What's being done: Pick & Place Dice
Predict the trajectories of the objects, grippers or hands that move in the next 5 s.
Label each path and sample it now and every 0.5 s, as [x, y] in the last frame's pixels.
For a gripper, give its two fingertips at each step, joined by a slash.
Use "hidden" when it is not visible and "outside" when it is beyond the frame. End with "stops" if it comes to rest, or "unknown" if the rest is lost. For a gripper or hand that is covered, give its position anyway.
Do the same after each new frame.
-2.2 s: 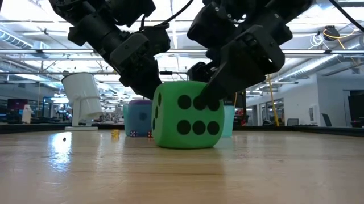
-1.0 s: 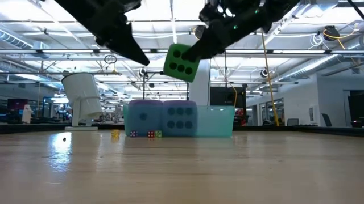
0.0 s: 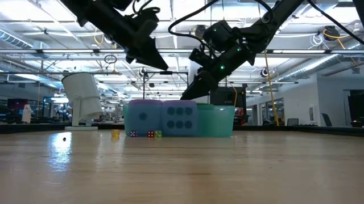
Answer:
robot's left gripper: [167, 68]/[167, 68] [158, 80]/[158, 80] [131, 92]/[131, 92] [119, 114]/[119, 114] [125, 117]/[125, 117] [133, 123]/[133, 123] [132, 124]/[132, 124] [122, 111]/[122, 111] [114, 62]/[114, 62] [70, 60]/[69, 60] outside
robot's right gripper: [180, 100]/[183, 96] [188, 69]/[194, 68] [217, 85]/[217, 85] [219, 103]/[219, 103] [213, 115]/[213, 115] [194, 118]/[194, 118] [196, 119]/[196, 119] [201, 97]/[201, 97] [222, 61]/[222, 61] [236, 71]/[236, 71] [237, 69]/[237, 69]

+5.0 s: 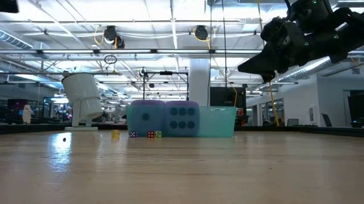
large orange foam die: hidden hidden hidden hidden hidden [195, 115] [206, 116] [214, 117] stops
robot's left gripper: outside outside outside outside [180, 95]/[180, 94] [146, 61]/[145, 61] [193, 97]/[193, 97] [198, 62]/[198, 62] [139, 26]/[139, 26] [125, 57]/[125, 57] [116, 66]/[116, 66]
robot's right gripper: [237, 69]/[237, 69] [238, 62]/[238, 62] [238, 64]/[238, 64] [238, 65]/[238, 65] [240, 70]/[240, 70] [240, 72]/[240, 72] [238, 69]/[238, 69] [239, 73]/[239, 73] [243, 75]/[243, 75] [226, 41]/[226, 45] [207, 50]/[214, 68]

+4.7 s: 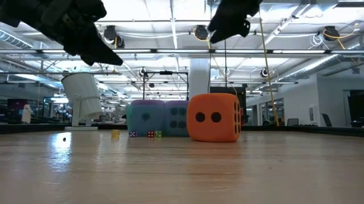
large orange foam die: [214, 117] [214, 117] [214, 117] [214, 118] [223, 118] [221, 92] [214, 75] [213, 95] [213, 111] [212, 114] [209, 113]
translucent teal bin: [181, 121] [181, 121] [181, 121] [181, 121] [181, 121] [181, 121] [181, 121] [177, 121] [176, 121] [175, 121] [171, 121]
large purple foam die: [148, 118] [148, 118] [148, 118] [148, 118] [148, 118] [148, 118] [148, 118] [143, 118] [142, 117] [140, 117] [136, 117]
large purple foam die: [182, 118] [182, 118] [182, 118] [182, 118] [182, 118] [182, 118] [182, 118] [178, 118] [177, 118] [176, 118] [173, 117]
robot's left gripper: [123, 61]/[122, 61] [116, 66]/[116, 65] [116, 67]/[115, 66] [115, 70]/[114, 70] [114, 70]/[114, 70] [114, 70]/[114, 70] [115, 70]/[114, 69] [114, 71]/[114, 70] [114, 71]/[113, 71] [129, 62]/[129, 61] [186, 81]/[186, 81]
robot's right gripper: [212, 34]/[214, 44] [206, 68]/[214, 83] [207, 85]/[215, 93] [211, 113]/[216, 110] [234, 115]/[220, 110] [228, 103]/[213, 101] [207, 58]/[205, 55] [213, 94]/[207, 87] [216, 112]/[207, 105] [212, 110]/[203, 105] [206, 108]/[198, 102]

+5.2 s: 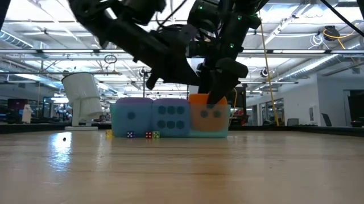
robot's left gripper: [199, 82]/[199, 82] [200, 94]/[200, 94] [196, 100]/[197, 100] [192, 57]/[192, 57] [130, 37]/[130, 37] [105, 97]/[105, 97] [134, 118]/[134, 118] [144, 106]/[144, 106] [123, 80]/[123, 80] [114, 90]/[114, 90] [106, 98]/[106, 97]
robot's right gripper: [206, 107]/[198, 102] [211, 105]/[197, 103] [208, 76]/[194, 77] [214, 60]/[207, 64] [237, 43]/[236, 46] [244, 64]/[244, 64] [245, 70]/[245, 70] [244, 78]/[244, 78] [231, 105]/[231, 105] [210, 116]/[210, 116] [212, 110]/[212, 110]

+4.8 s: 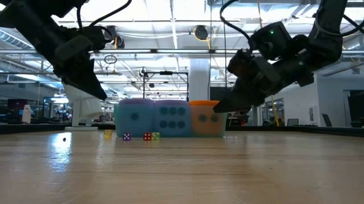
small yellow die: [108, 134] [108, 134] [108, 134] [108, 134] [108, 134] [108, 134] [108, 134] [108, 134] [108, 134] [109, 133] [96, 116]
robot's left gripper: [106, 97]/[106, 97] [106, 95]/[106, 95] [98, 85]/[98, 85] [103, 84]/[103, 84] [90, 112]/[90, 112] [100, 112]/[100, 111] [99, 128]/[101, 130] [106, 136]/[107, 138] [103, 142]/[102, 143] [102, 142]/[102, 143] [98, 123]/[97, 123]
robot's right gripper: [210, 111]/[210, 111] [211, 99]/[211, 99] [207, 94]/[207, 95] [197, 89]/[197, 89] [210, 74]/[210, 74] [234, 56]/[234, 56] [244, 56]/[244, 56] [252, 44]/[252, 44] [251, 49]/[251, 49] stops

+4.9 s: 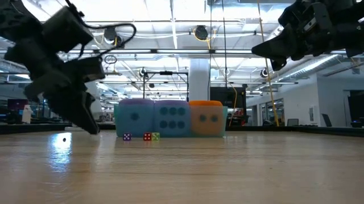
small yellow die: [95, 130] [98, 58] [100, 36] hidden hidden hidden hidden hidden hidden hidden hidden
robot's left gripper: [97, 132]/[96, 132] [100, 61]/[98, 60] [101, 35]/[100, 35] [130, 23]/[131, 23] [189, 48]/[190, 47] [202, 96]/[203, 95] [201, 107]/[202, 107] [199, 108]/[203, 107] [192, 93]/[197, 92] [194, 84]/[198, 85] [163, 1]/outside
robot's right gripper: [251, 50]/[251, 50] [257, 46]/[257, 46] [257, 44]/[257, 44] [256, 39]/[256, 39] [255, 35]/[255, 35] [256, 35]/[256, 35] [256, 35]/[256, 35] [256, 35]/[256, 35] [256, 39]/[256, 39] stops

